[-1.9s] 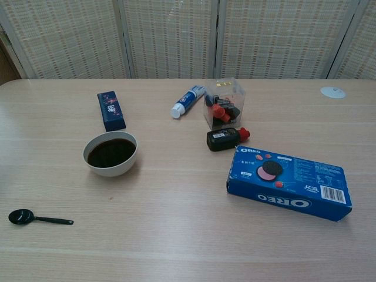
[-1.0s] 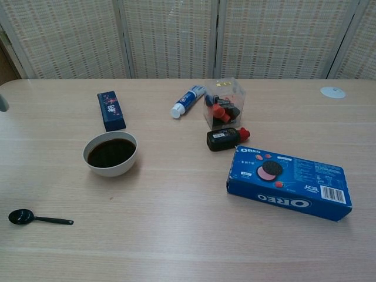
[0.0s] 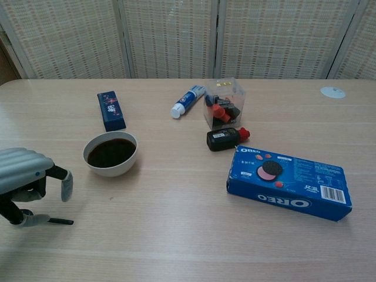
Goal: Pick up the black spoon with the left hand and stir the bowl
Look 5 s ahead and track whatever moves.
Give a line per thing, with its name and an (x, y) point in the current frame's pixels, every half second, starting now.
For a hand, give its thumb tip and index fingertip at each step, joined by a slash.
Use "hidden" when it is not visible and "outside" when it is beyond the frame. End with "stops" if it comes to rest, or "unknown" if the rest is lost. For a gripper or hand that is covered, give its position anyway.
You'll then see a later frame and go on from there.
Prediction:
black plastic spoon: (35, 219) (35, 219) (35, 219) (35, 219) (35, 219) (37, 217) (39, 207) (30, 177) (59, 142) (91, 124) (117, 132)
left robot hand: (49, 218)/(65, 200) (56, 222)/(70, 207) (39, 227)/(65, 213) (41, 227)/(64, 215) (43, 227)/(64, 218) (45, 226)/(63, 220) (46, 219)/(61, 214) (51, 181)/(53, 175) (72, 136)/(73, 130) (100, 110)/(100, 104) (128, 119)/(127, 114)

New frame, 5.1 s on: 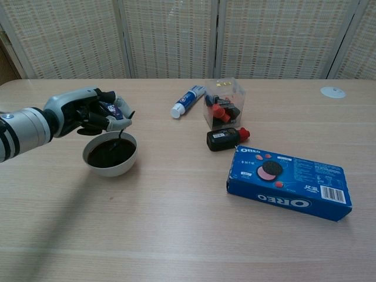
black plastic spoon: (120, 135) (119, 143) (107, 147) (115, 153) (112, 150) (111, 151) (115, 150) (111, 152) (119, 150) (109, 150) (105, 155)
left robot hand: (131, 122)/(130, 117) (132, 131)/(130, 126) (120, 139)/(119, 133) (132, 146)/(131, 140) (127, 142)/(126, 137) (125, 145)/(124, 139) (131, 143)/(131, 138) (125, 146)/(125, 141) (136, 145)/(135, 140) (123, 142)/(123, 136) (119, 153)/(119, 147)

